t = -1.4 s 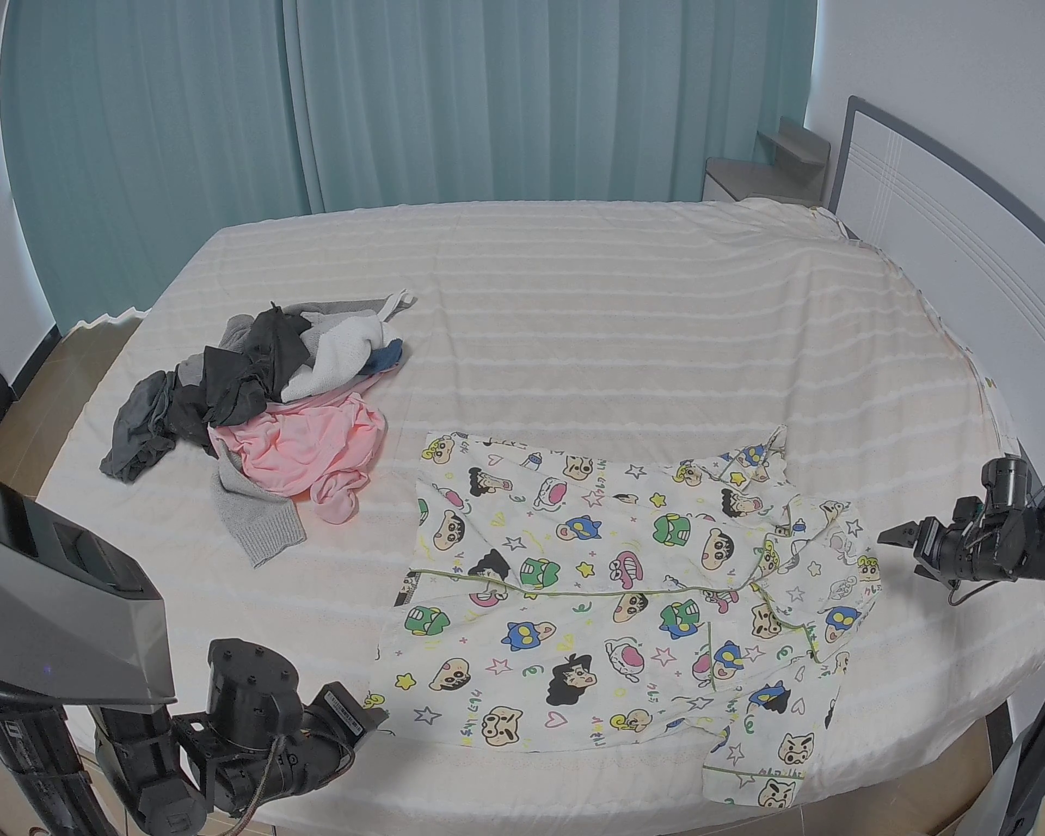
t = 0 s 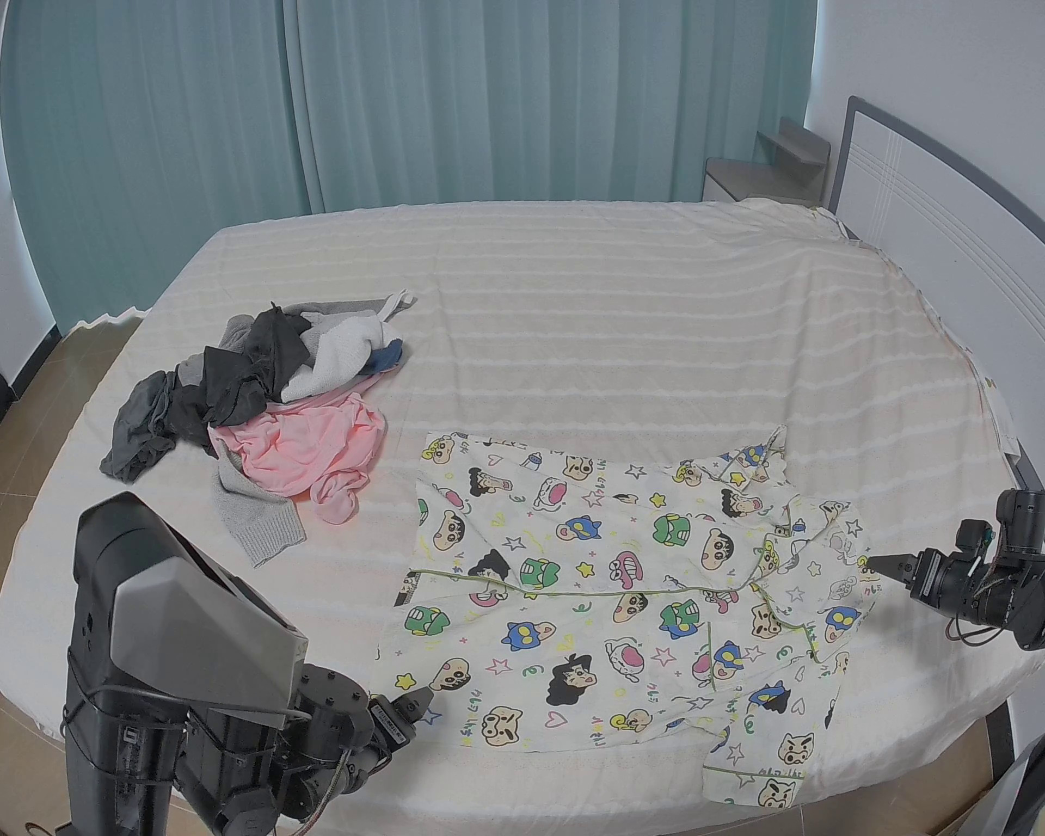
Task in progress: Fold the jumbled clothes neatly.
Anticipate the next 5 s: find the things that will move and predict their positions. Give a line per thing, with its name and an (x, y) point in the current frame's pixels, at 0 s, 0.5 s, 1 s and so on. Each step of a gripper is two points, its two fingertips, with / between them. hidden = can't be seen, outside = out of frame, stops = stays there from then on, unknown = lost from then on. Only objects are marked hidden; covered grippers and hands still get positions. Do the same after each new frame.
white cartoon-print pajama shirt: (621, 606) (618, 608) (616, 611) (614, 614) (612, 618) (611, 619) (611, 619) (610, 621) stops
robot's left gripper: (367, 731)/(424, 692) (383, 705)/(390, 701) (364, 737)/(366, 736) (367, 769)/(370, 768) (370, 770)/(374, 769) (371, 770)/(375, 769) (371, 770)/(375, 768) (373, 771)/(376, 770) (368, 787)/(371, 786) (368, 794)/(371, 794) (348, 798)/(393, 786)
robot's right gripper: (871, 554)/(910, 575) (871, 564)/(910, 585) (864, 603)/(904, 619) (837, 688)/(881, 685) (801, 721)/(848, 712) (785, 716)/(833, 707) (769, 722)/(817, 714) (803, 728)/(805, 728) (823, 747)/(825, 746) (833, 758)/(836, 757) (829, 758)/(841, 753)

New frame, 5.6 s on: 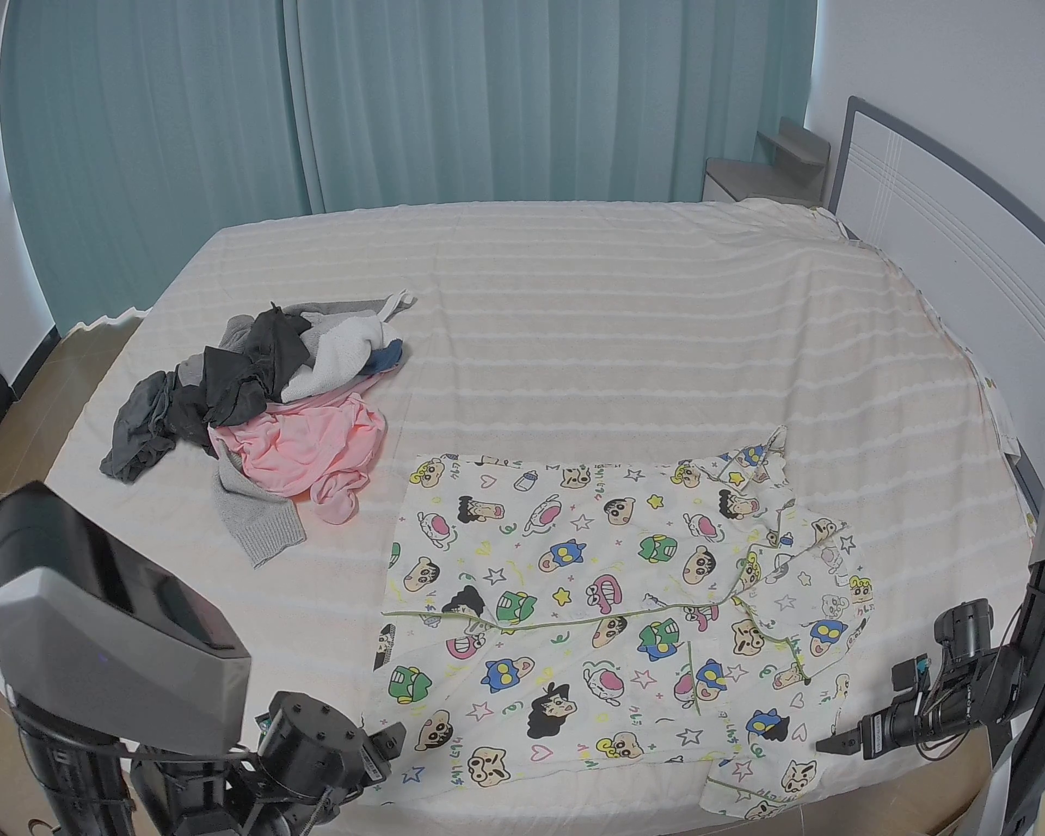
white cartoon-print pajama shirt: (609, 629) (609, 635) (612, 663) (582, 666) (553, 669) (537, 673) stops
robot's left gripper: (326, 757)/(397, 729) (321, 698)/(385, 658) (317, 691)/(380, 649) (322, 695)/(385, 654) (327, 701)/(391, 661) (335, 699)/(395, 655) (331, 683)/(385, 634) stops
robot's right gripper: (820, 739)/(874, 717) (838, 698)/(892, 678) (841, 690)/(895, 669) (841, 688)/(895, 668) (837, 656)/(889, 647) (792, 492)/(842, 510) (726, 409)/(779, 445) (650, 450)/(708, 482) (640, 472)/(690, 522) (639, 476)/(688, 526) (634, 455)/(681, 505)

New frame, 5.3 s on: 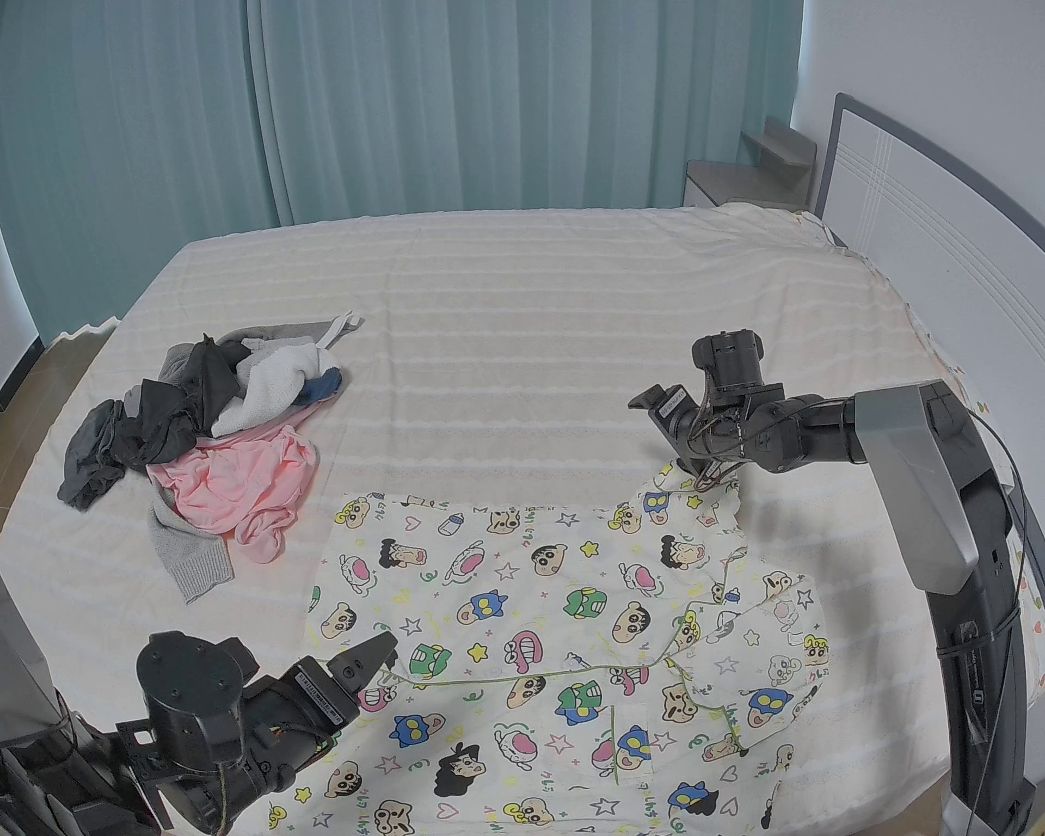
white cartoon-print pajama shirt: (537, 673) (537, 673) (537, 673) (538, 649) (539, 619) (539, 583) stops
robot's left gripper: (331, 687)/(386, 639) (330, 688)/(385, 640) (328, 686)/(382, 637) (329, 687)/(383, 638) (341, 701)/(394, 650) (340, 767)/(394, 717) (309, 780)/(362, 729) (300, 766)/(351, 718) (288, 745)/(335, 695) (291, 738)/(331, 697) (311, 719)/(313, 717)
robot's right gripper: (632, 398)/(674, 453) (630, 412)/(670, 464) (662, 320)/(699, 380) (688, 353)/(735, 406) (749, 482)/(800, 520) (812, 594)/(861, 619) (816, 614)/(864, 636) (818, 636)/(867, 652) (820, 645)/(869, 660) (820, 646)/(868, 661) (815, 659)/(865, 673)

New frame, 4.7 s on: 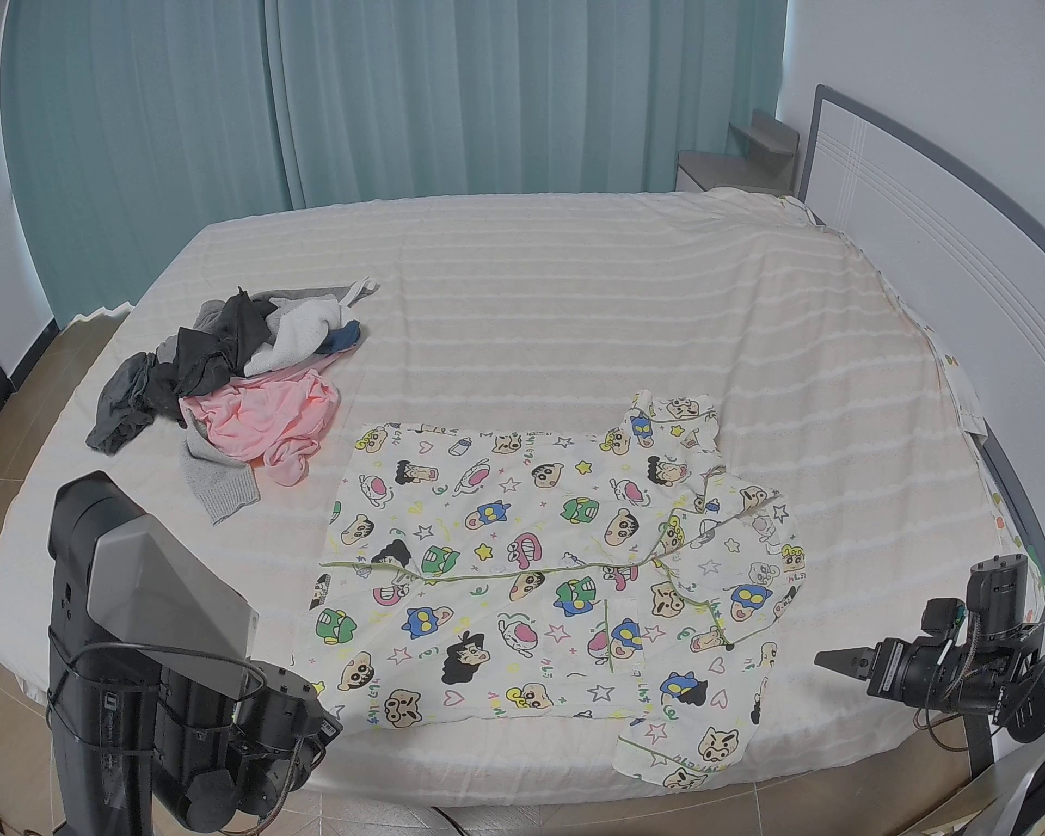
robot's left gripper: (309, 723)/(316, 715) (309, 718)/(311, 715) (293, 736)/(321, 712) (274, 726)/(330, 688) (286, 734)/(343, 699) (289, 725)/(336, 693) (309, 713)/(312, 711) (300, 696)/(302, 694) (305, 673)/(307, 671) stops
robot's right gripper: (819, 648)/(868, 663) (812, 662)/(864, 673) (810, 666)/(861, 677) (809, 665)/(860, 676) (811, 655)/(862, 667) (811, 655)/(861, 667) (809, 658)/(860, 670) (779, 672)/(832, 680) (724, 698)/(782, 698) (698, 707)/(757, 705) (692, 717)/(724, 716)

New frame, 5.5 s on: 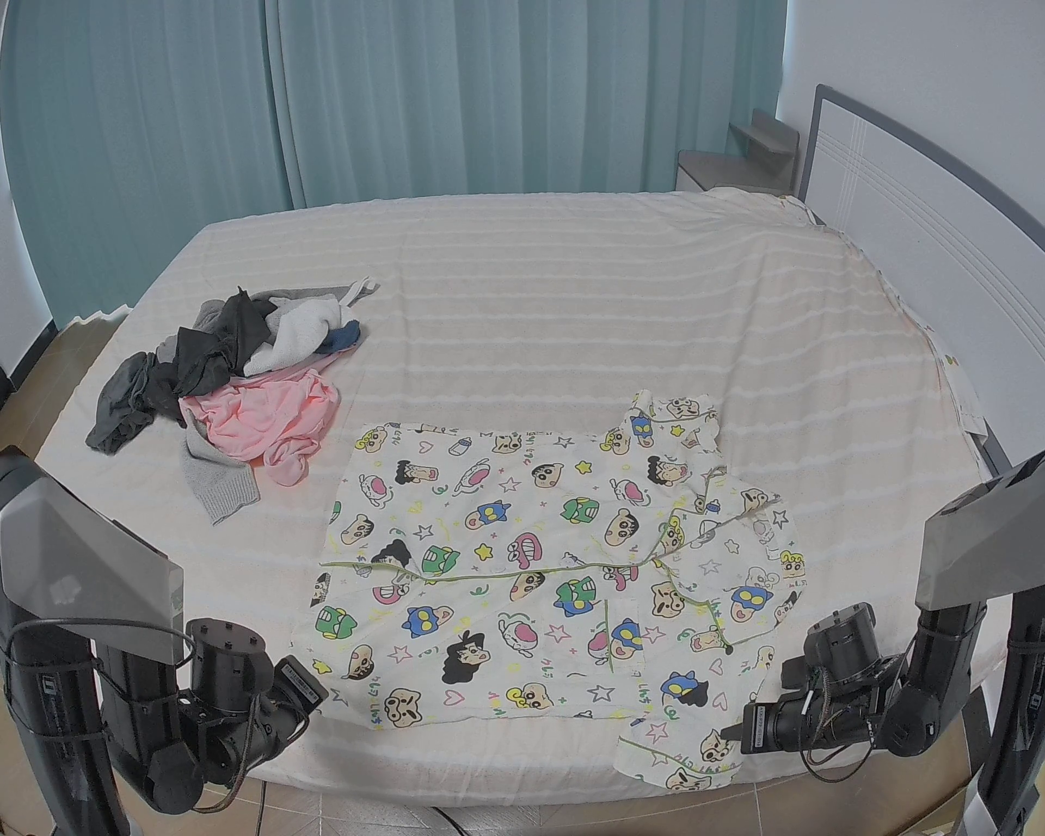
white cartoon-print pajama shirt: (539, 578) (543, 582) (545, 588) (544, 591) (545, 586) (547, 578) (550, 564) (552, 551) (555, 537) (555, 532) (555, 527)
robot's left gripper: (310, 682)/(312, 680) (310, 712)/(312, 710) (302, 730)/(305, 728) (300, 737)/(303, 736) (302, 693)/(305, 691) (303, 650)/(305, 647) (305, 596)/(307, 594) (317, 554)/(319, 552) (335, 530)/(337, 528) (341, 526)/(343, 524) (338, 521)/(340, 519)
robot's right gripper: (721, 724)/(724, 724) (738, 745)/(741, 745) (744, 760)/(746, 760) (747, 779)/(749, 778) (746, 731)/(749, 730) (758, 680)/(761, 680) (771, 605)/(773, 605) (774, 560)/(777, 561) (772, 532)/(774, 533) (768, 517)/(770, 518) (766, 506)/(768, 507)

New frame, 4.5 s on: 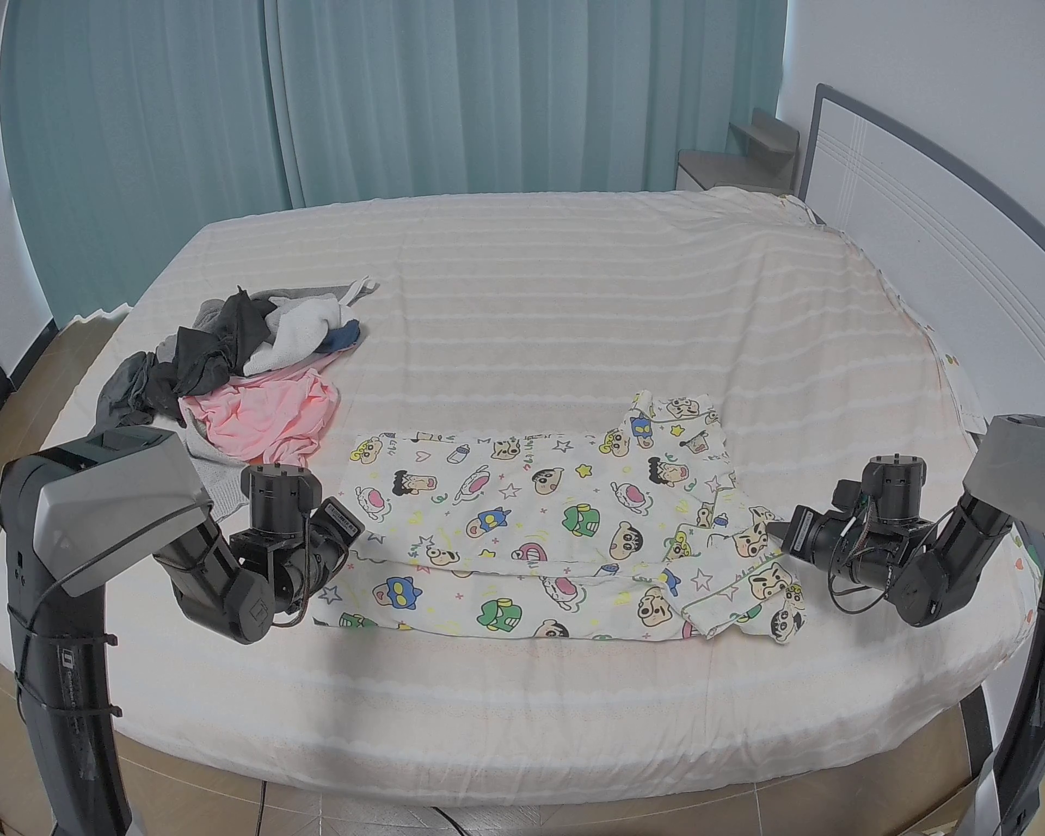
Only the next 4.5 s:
robot's left gripper: (341, 526)/(343, 524) (338, 521)/(340, 519) (339, 527)/(341, 525) (317, 550)/(358, 498) (281, 559)/(316, 498) (261, 620)/(285, 546) (261, 624)/(285, 549) (265, 630)/(289, 556) stops
robot's right gripper: (768, 517)/(770, 518) (766, 506)/(768, 507) (768, 503)/(771, 504) (747, 500)/(795, 524) (755, 501)/(808, 521) (662, 593)/(727, 605) (650, 576)/(706, 618) (654, 559)/(704, 608) (670, 576)/(680, 586) (672, 587)/(674, 589)

